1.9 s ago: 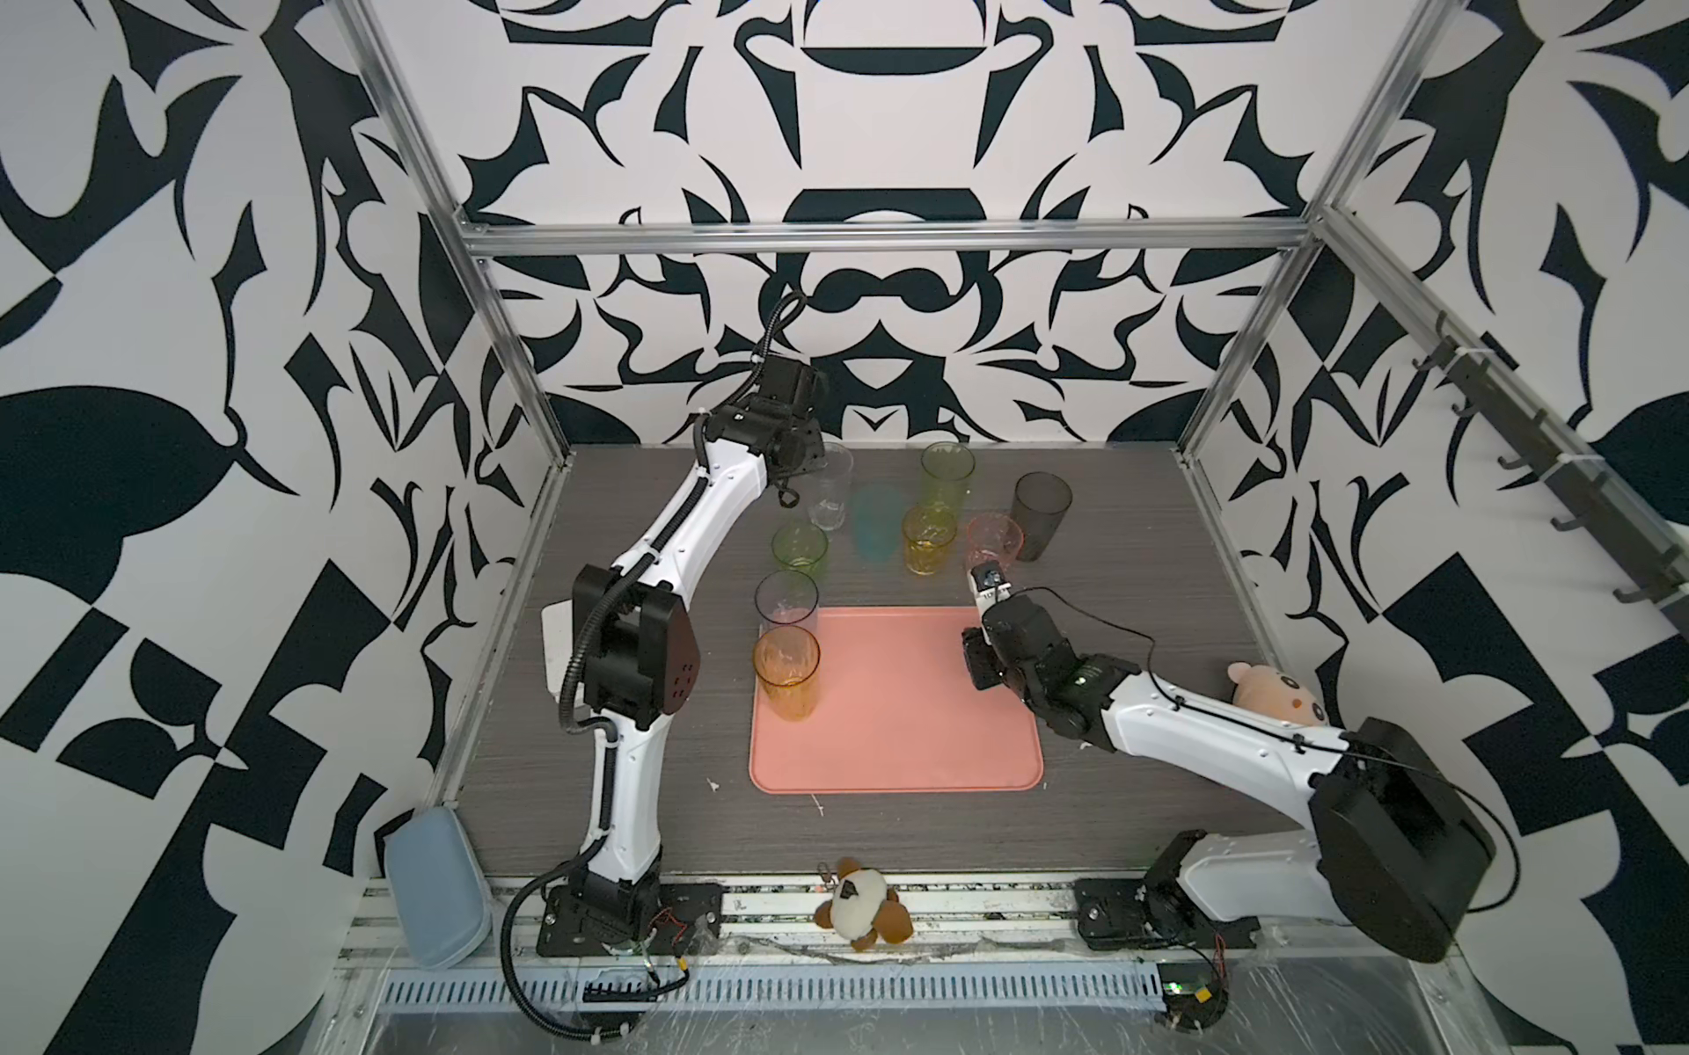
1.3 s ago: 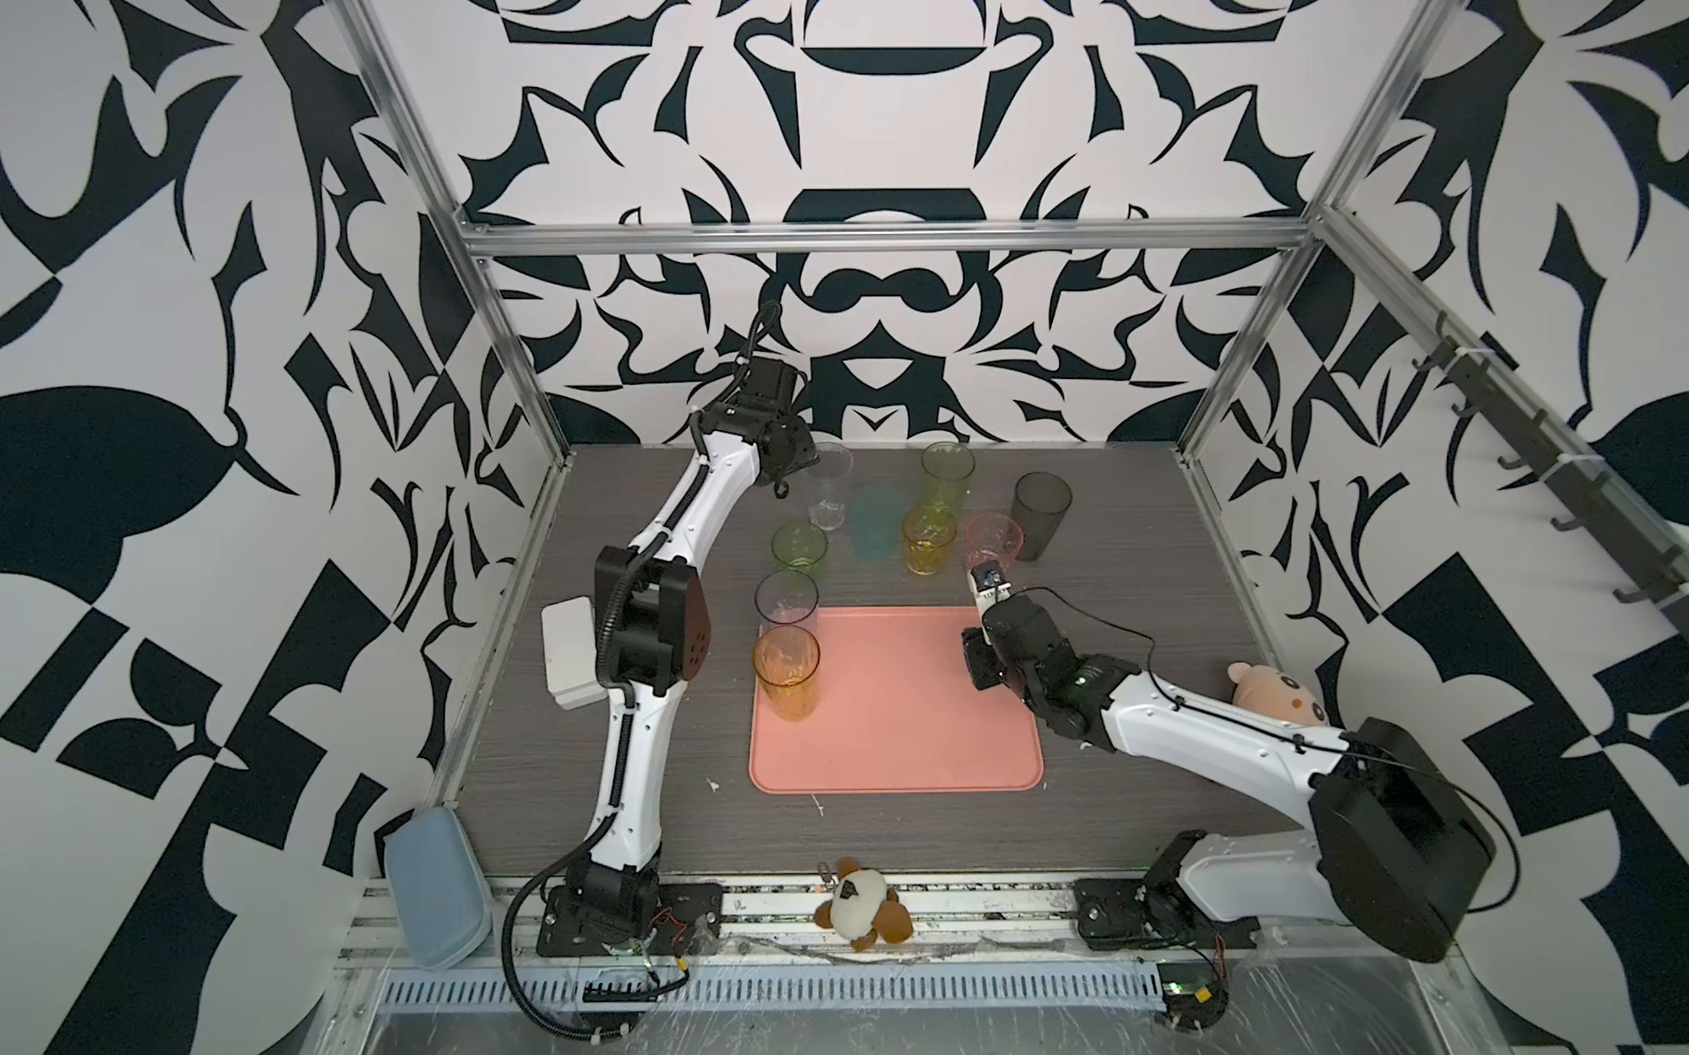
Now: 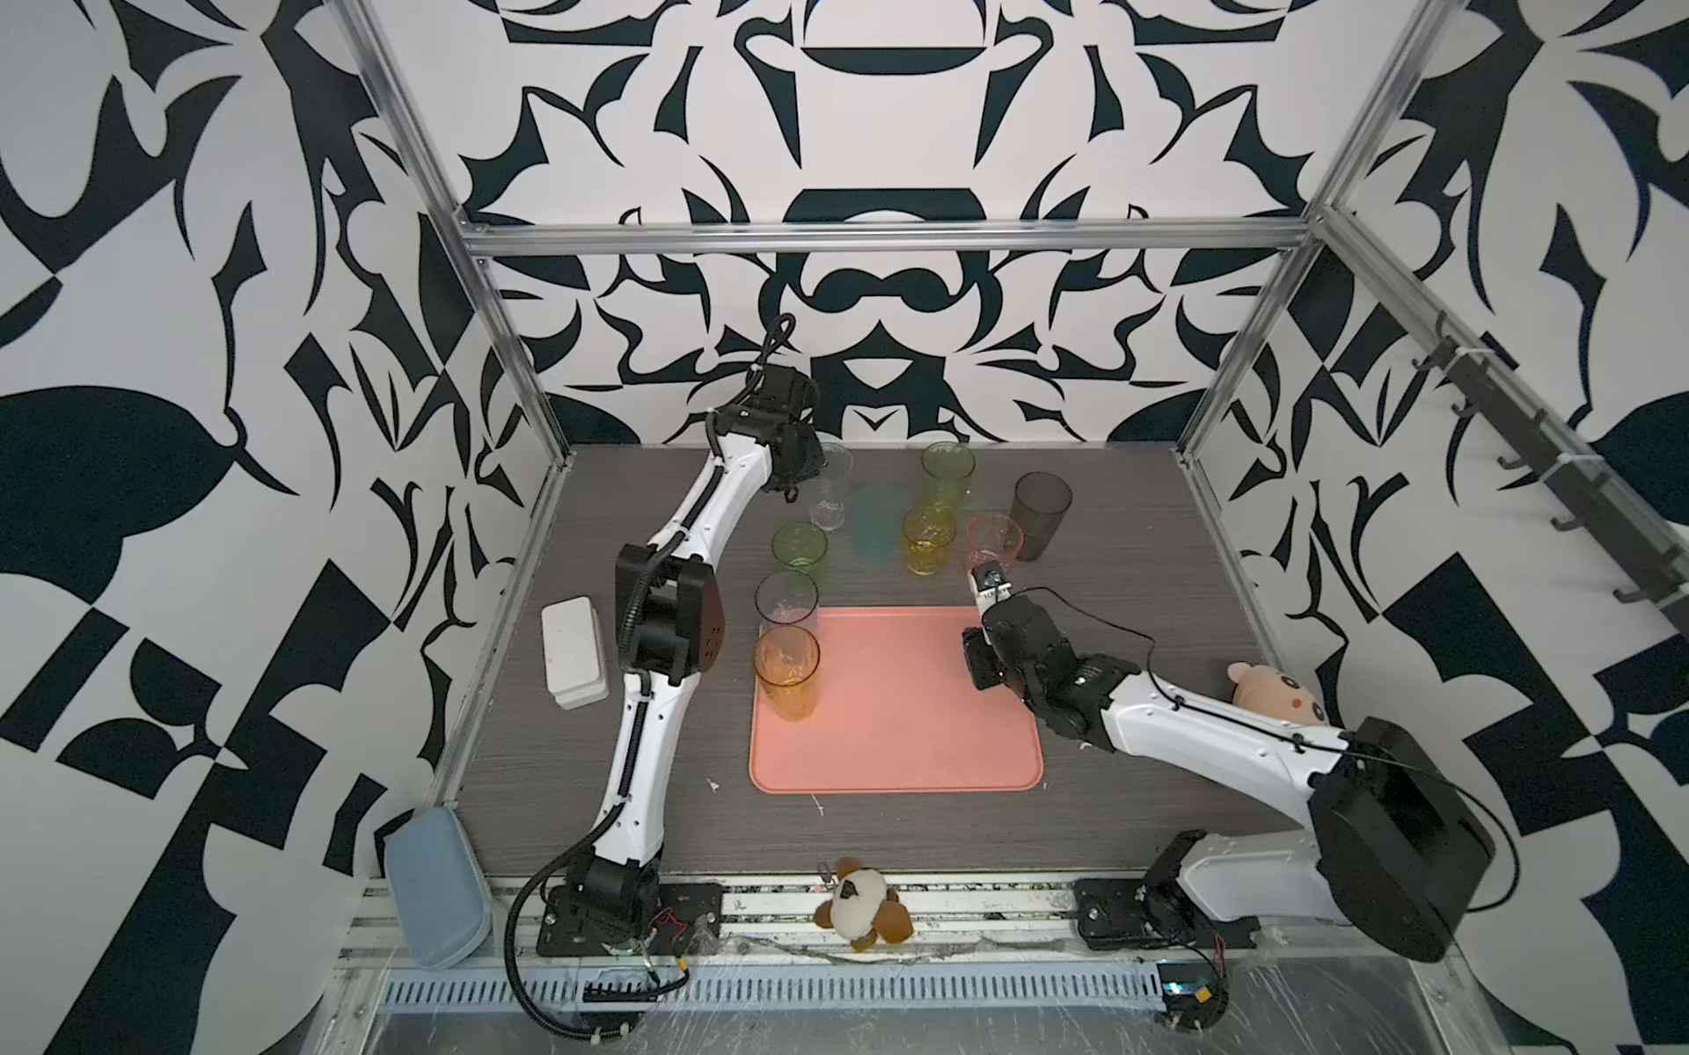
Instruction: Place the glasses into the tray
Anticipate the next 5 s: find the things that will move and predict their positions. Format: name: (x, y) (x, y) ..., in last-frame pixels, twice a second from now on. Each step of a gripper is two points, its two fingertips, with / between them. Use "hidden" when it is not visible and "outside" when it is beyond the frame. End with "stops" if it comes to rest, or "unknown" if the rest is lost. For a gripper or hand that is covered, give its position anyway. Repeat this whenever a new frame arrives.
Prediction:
clear glass: (829, 488) (831, 485) (827, 481) (796, 487) (741, 505) (698, 550) (673, 604) (663, 676) (687, 719) (728, 738) (768, 744)
robot's left gripper: (795, 470)/(807, 465) (798, 472)/(805, 469) (793, 475)/(797, 473) (761, 485)/(764, 484) (699, 497)/(703, 495) (654, 544)/(659, 543) (626, 594)/(631, 593) (616, 670)/(622, 668) (645, 715)/(651, 713) (689, 729)/(695, 728) (733, 729)/(738, 729)

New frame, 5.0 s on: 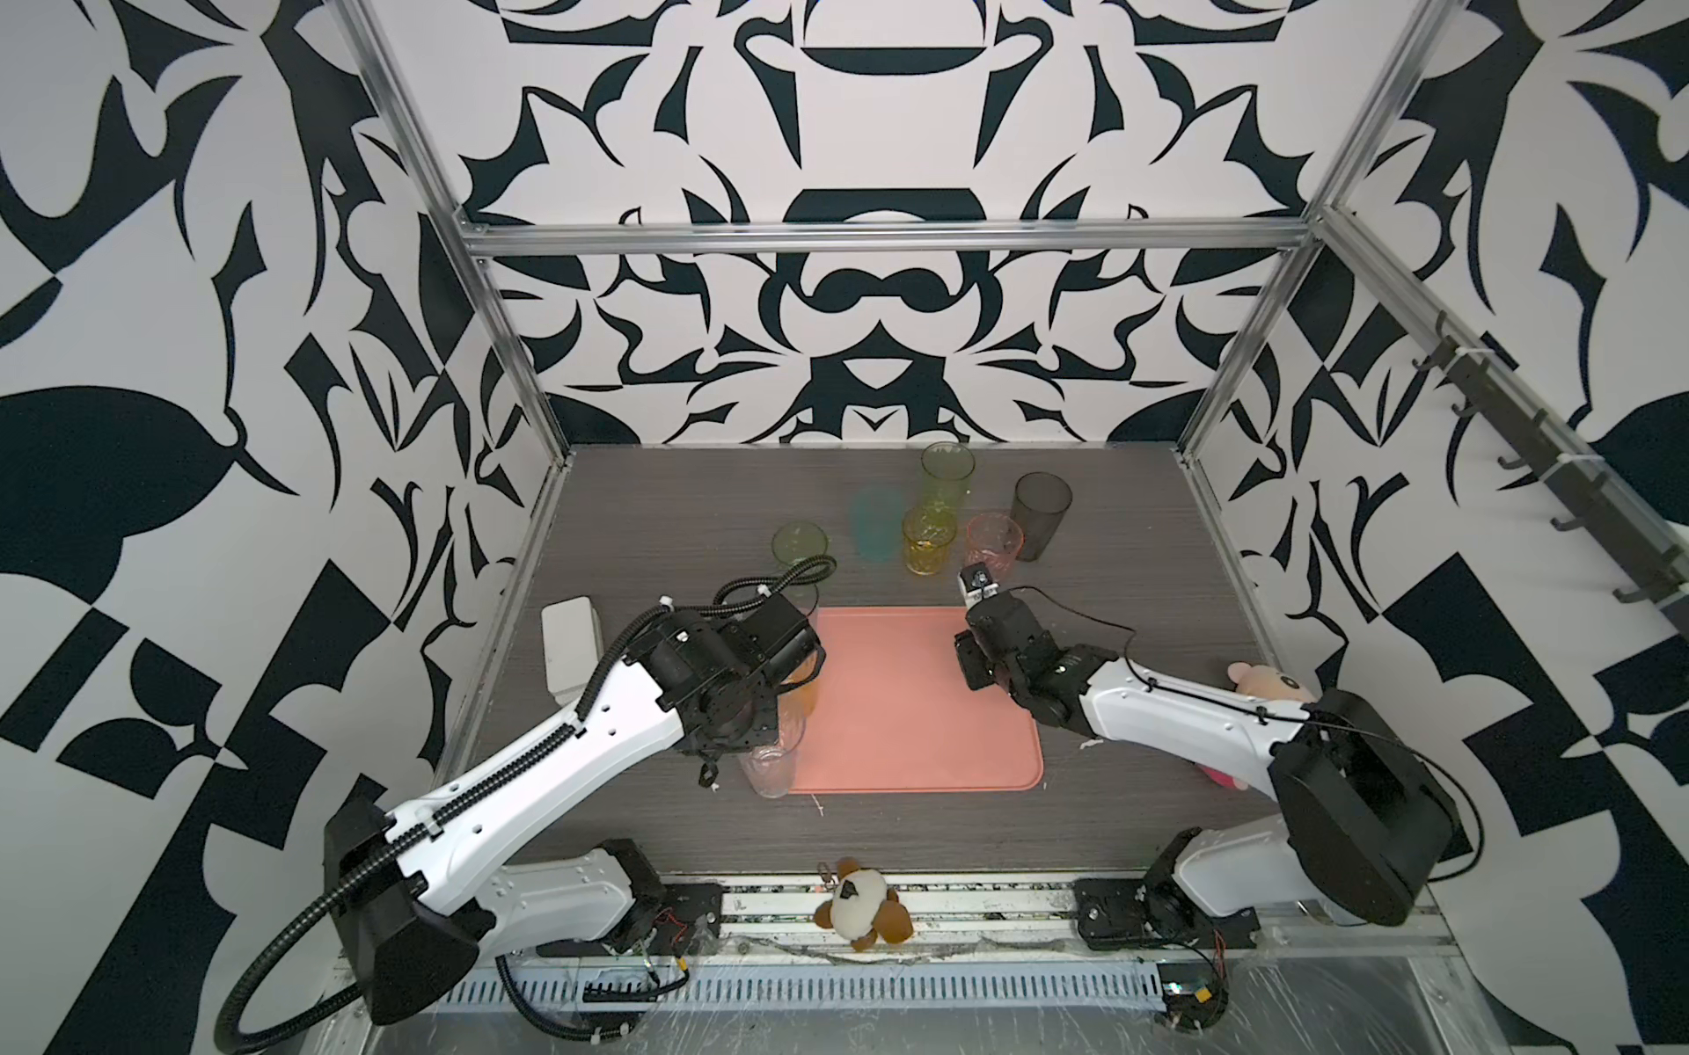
robot's left gripper: (733, 729)/(738, 729) (748, 723)/(753, 722) (749, 724)/(755, 724) (752, 725)/(757, 725) (739, 723)/(762, 723) (733, 695)/(776, 694) (702, 651)/(761, 649) (652, 612)/(719, 597) (632, 604)/(708, 582) (623, 593)/(697, 570) (638, 593)/(710, 570)
robot's right gripper: (963, 639)/(991, 629) (963, 639)/(991, 629) (964, 640)/(992, 630) (964, 640)/(992, 630) (964, 640)/(992, 630) (964, 640)/(992, 630) (967, 635)/(995, 625) (963, 632)/(991, 622) (962, 632)/(990, 621) (966, 626)/(995, 616) (943, 528)/(981, 519)

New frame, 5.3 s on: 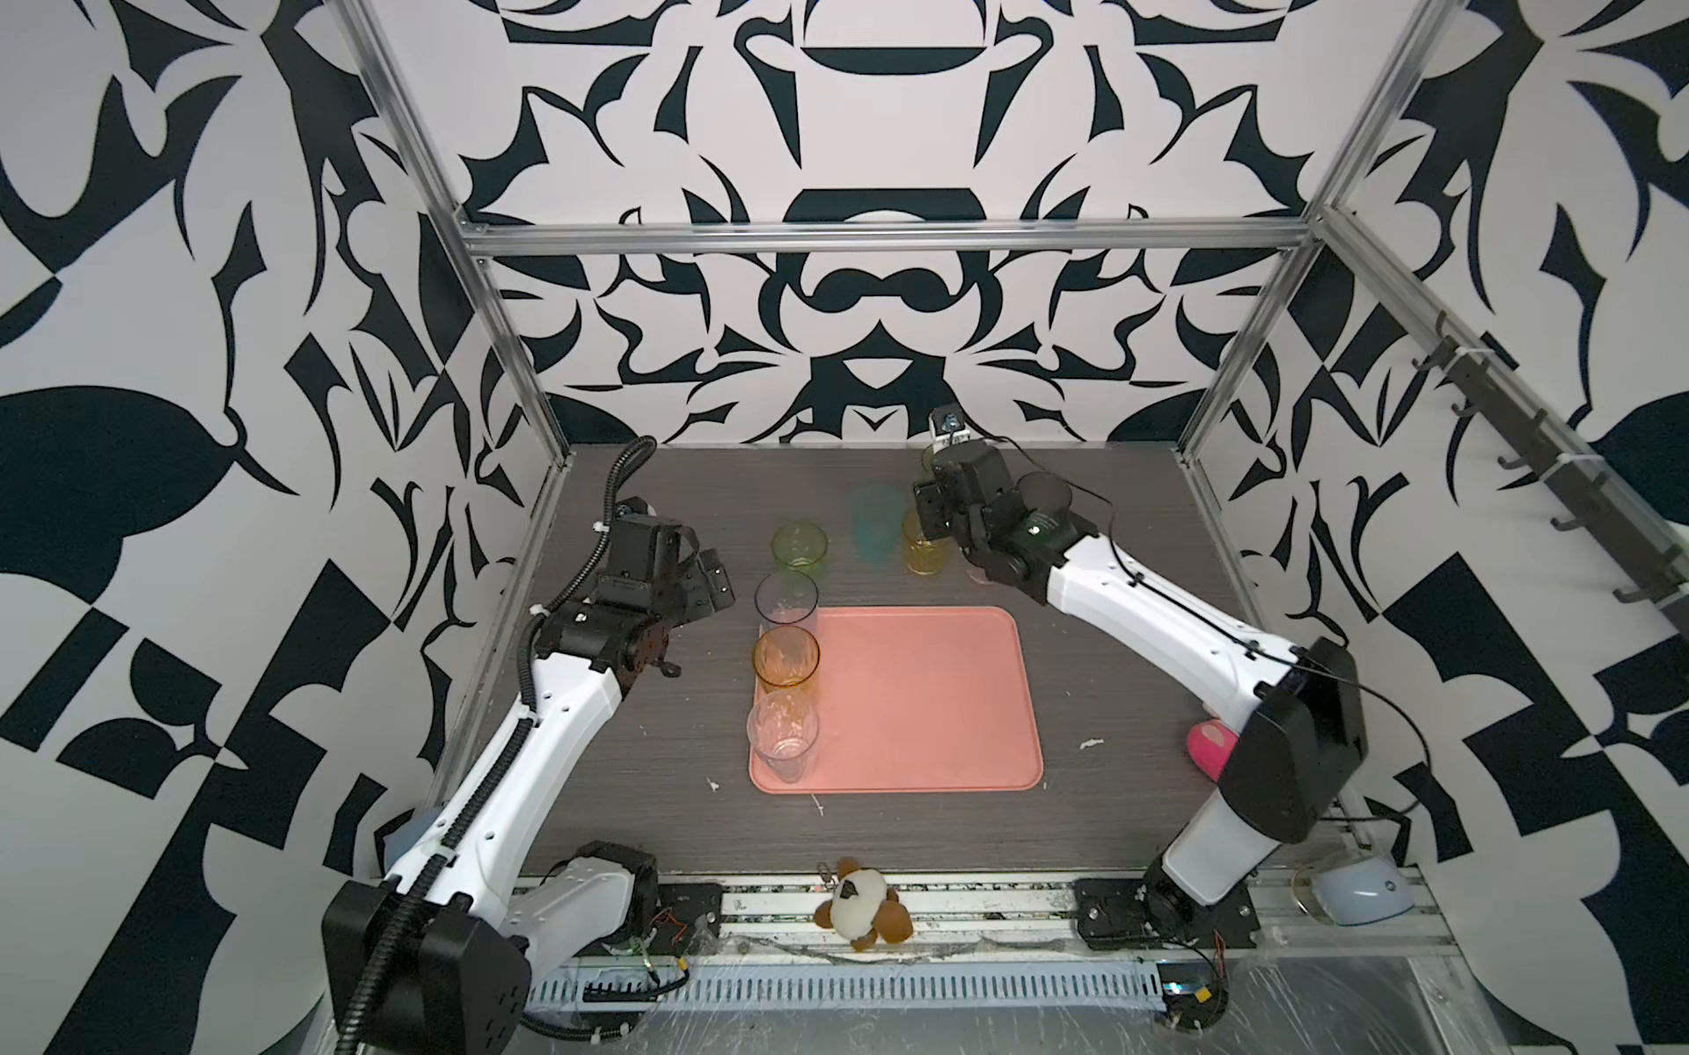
tall yellow-green glass: (945, 483) (945, 483) (945, 483) (945, 483) (945, 483) (945, 483) (943, 483) (941, 481) (941, 478) (953, 450) (956, 446)
robot's left gripper: (646, 594)/(717, 570) (654, 592)/(724, 569) (664, 582)/(732, 558) (670, 583)/(737, 559) (672, 582)/(739, 558) stops
robot's right gripper: (927, 483)/(967, 474) (939, 440)/(977, 434) (968, 442)/(1005, 441) (959, 453)/(994, 453) (957, 456)/(986, 456) (956, 463)/(978, 463) (959, 461)/(975, 462) (964, 462)/(969, 462) (968, 462)/(968, 462) (986, 437)/(986, 437) (995, 424)/(996, 424)

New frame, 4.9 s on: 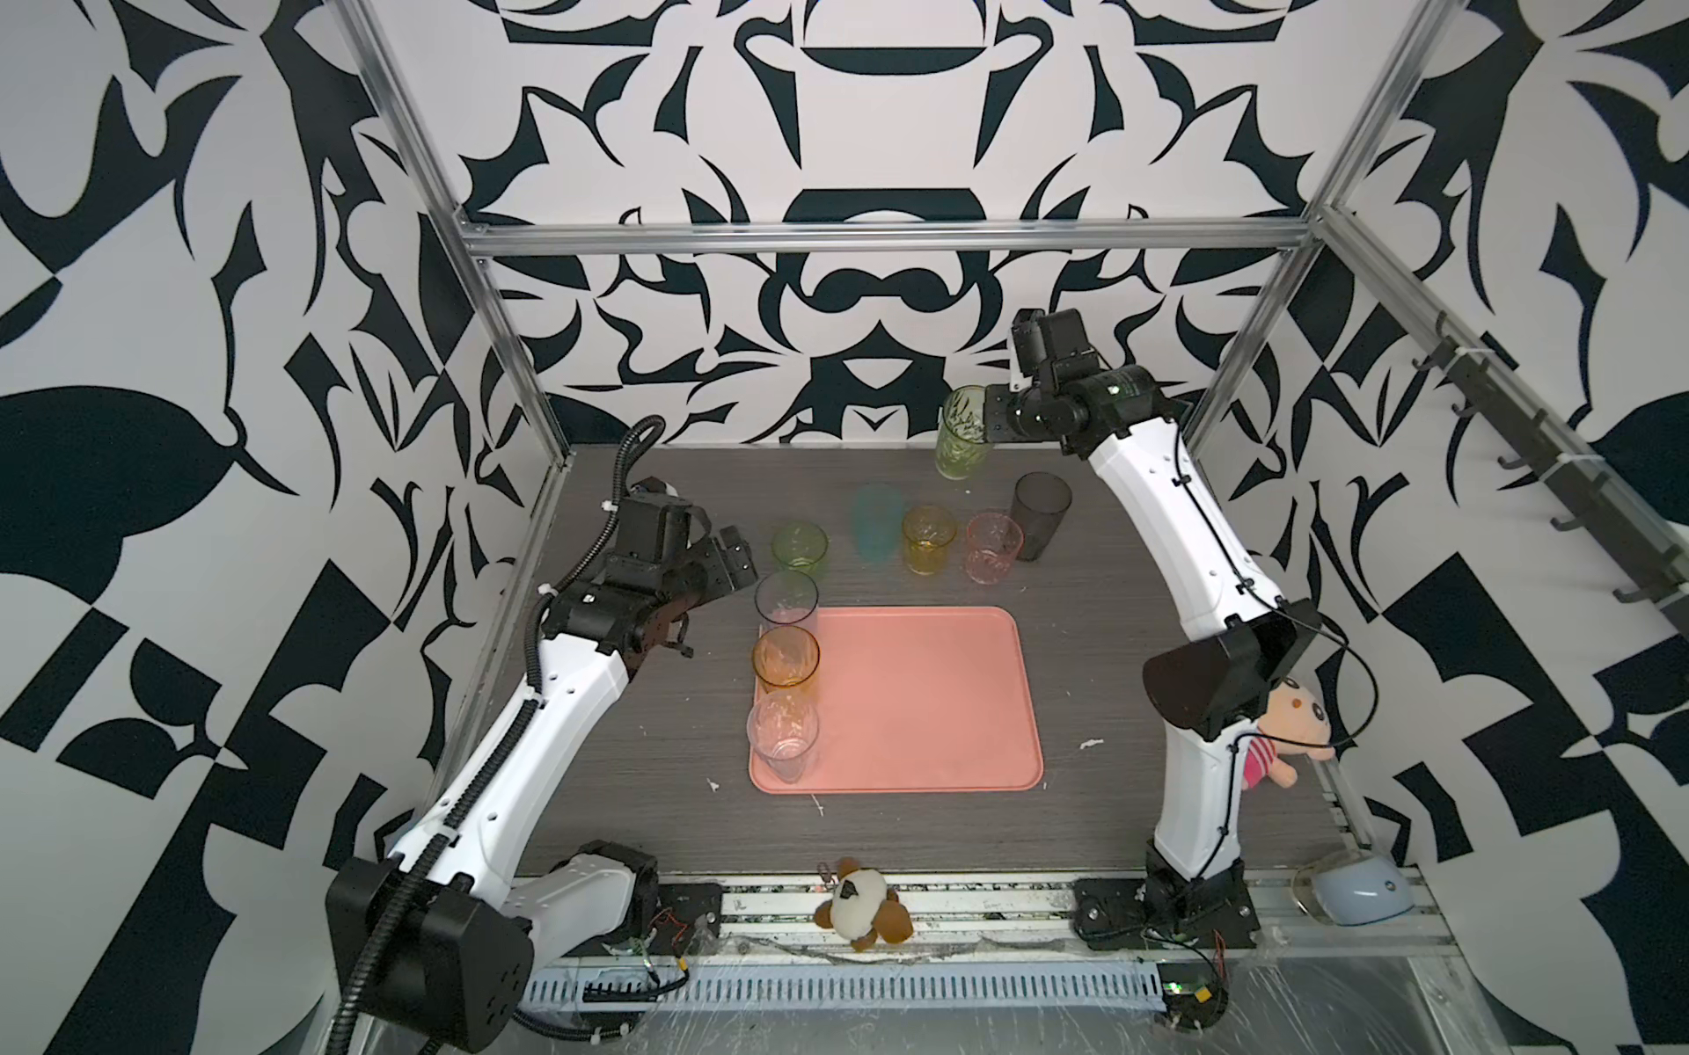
tall yellow-green glass: (963, 433) (926, 498) (924, 553) (912, 586) (900, 603) stops
robot's right gripper: (1000, 415)/(1000, 415) (967, 477)/(968, 477) (962, 541)/(962, 541) (949, 562)/(949, 562) (932, 590)/(933, 590) (927, 587)/(928, 587) (916, 586)/(935, 585) (917, 575)/(947, 573) (927, 514)/(964, 508) (921, 465)/(957, 459) (902, 454)/(935, 449)

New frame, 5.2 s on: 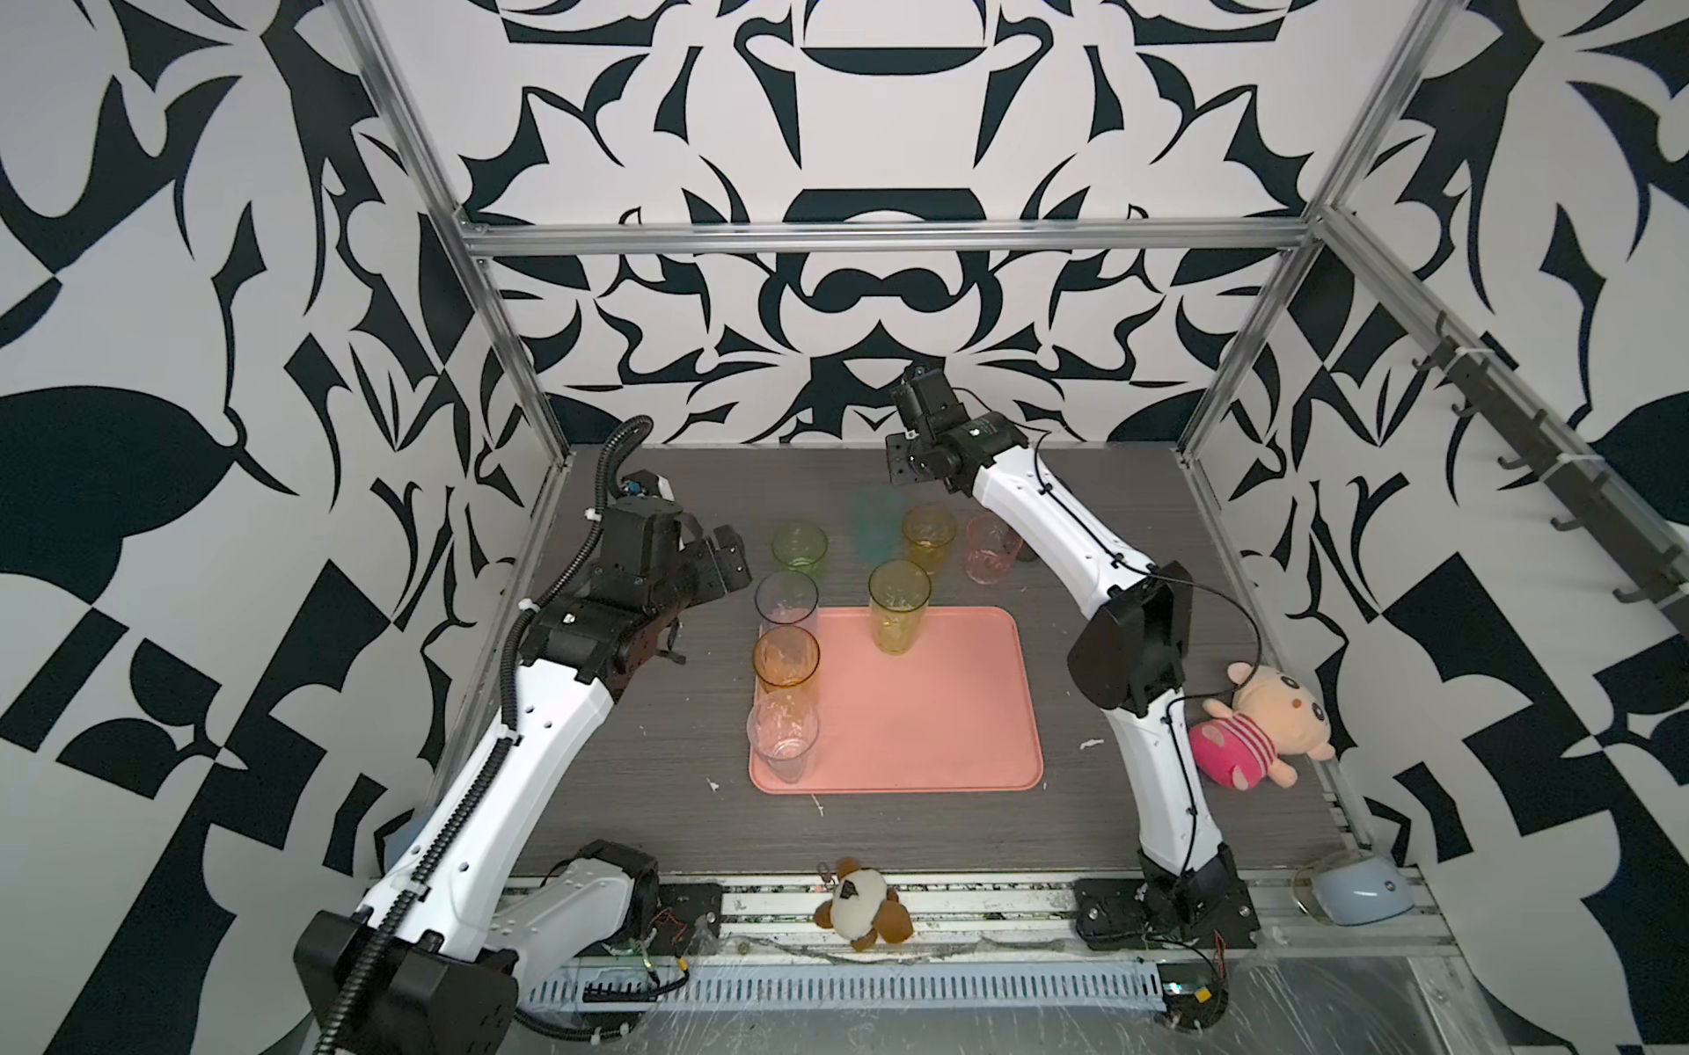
teal glass: (876, 522) (876, 522) (876, 522) (876, 522) (871, 513) (868, 504) (877, 483) (908, 474) (963, 506) (995, 580) (1002, 652)
robot's left gripper: (669, 564)/(741, 543) (670, 565)/(741, 544) (671, 571)/(742, 550) (672, 572)/(743, 551) (673, 572)/(744, 551) (673, 572)/(744, 551) (672, 573)/(742, 550) (673, 592)/(742, 567) (671, 599)/(741, 573) stops
robot's right gripper: (897, 456)/(930, 452) (890, 479)/(921, 475) (882, 491)/(909, 488) (881, 495)/(899, 494) (887, 503)/(892, 502) (890, 503)/(891, 503) (899, 474)/(900, 473) (935, 468)/(936, 468) (1002, 507)/(1003, 506) (1046, 587)/(1047, 587) (1040, 655)/(1041, 655)

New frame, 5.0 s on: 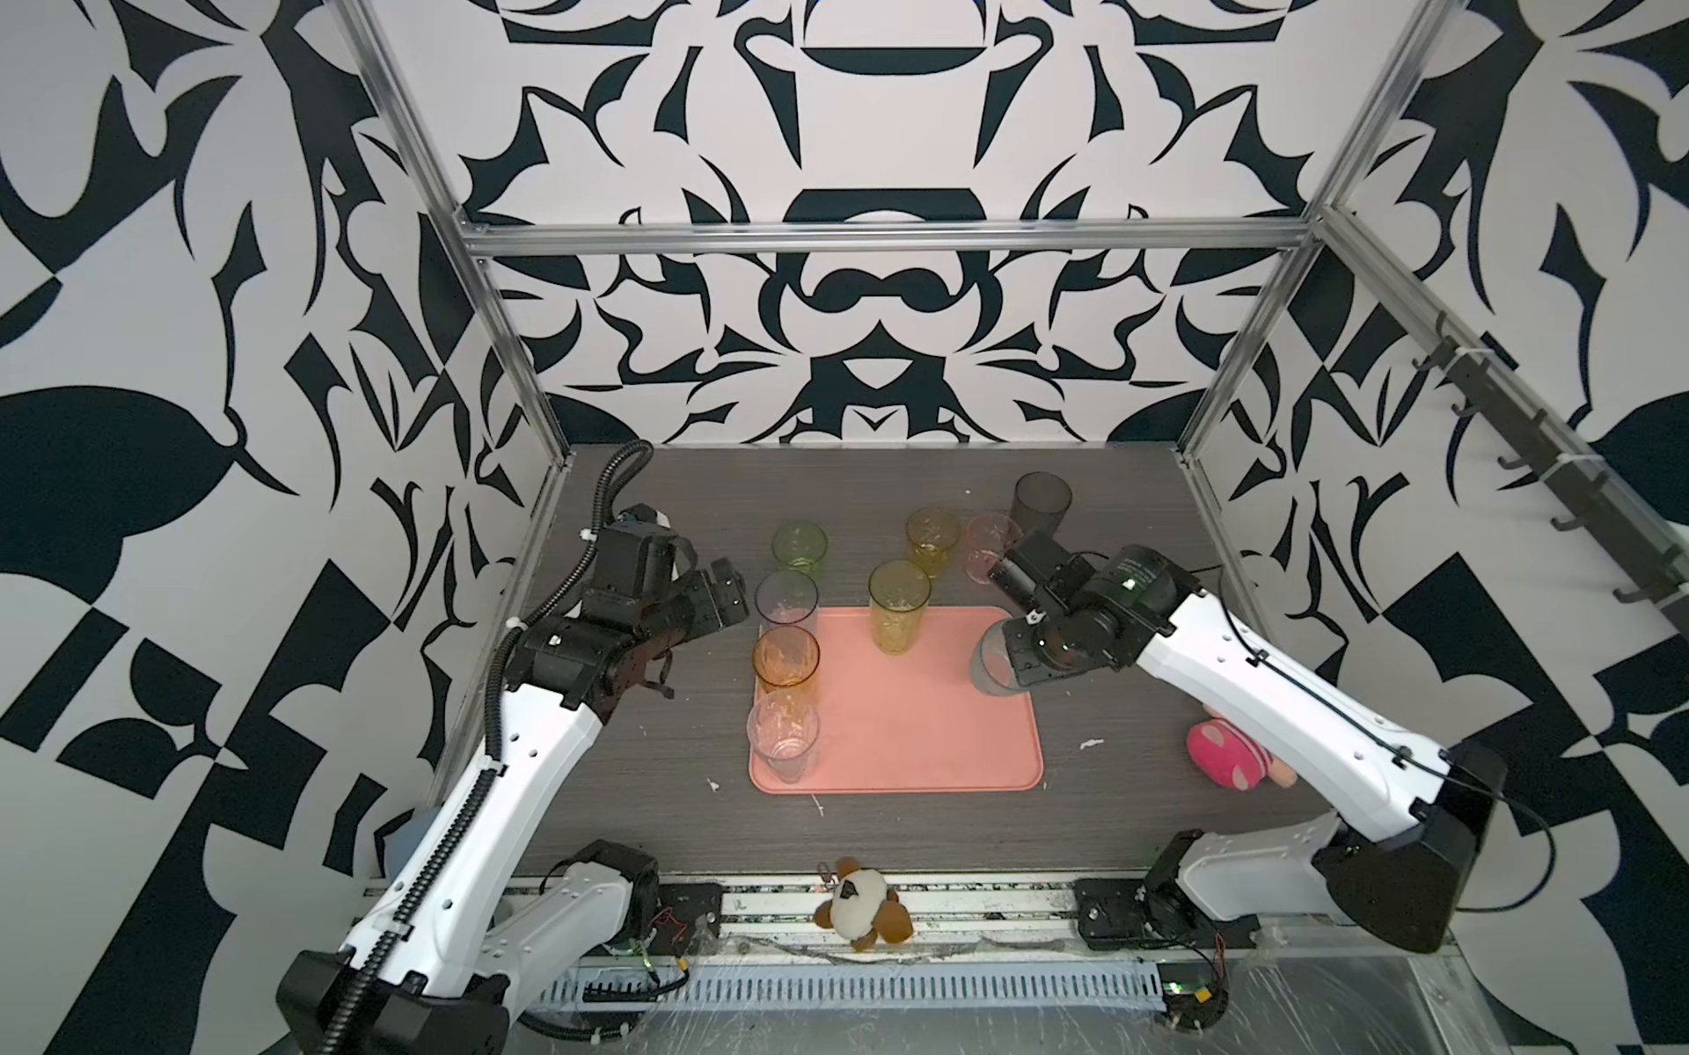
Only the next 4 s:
teal glass: (1003, 657) (961, 686) (934, 691) (921, 687) (908, 683) stops
robot's right gripper: (1037, 658)/(1039, 658) (992, 686)/(993, 686) (965, 692)/(965, 692) (943, 684)/(943, 684) (934, 680)/(939, 679) (927, 678)/(940, 675) (923, 668)/(933, 666) (921, 659)/(931, 657) (920, 650)/(930, 649)

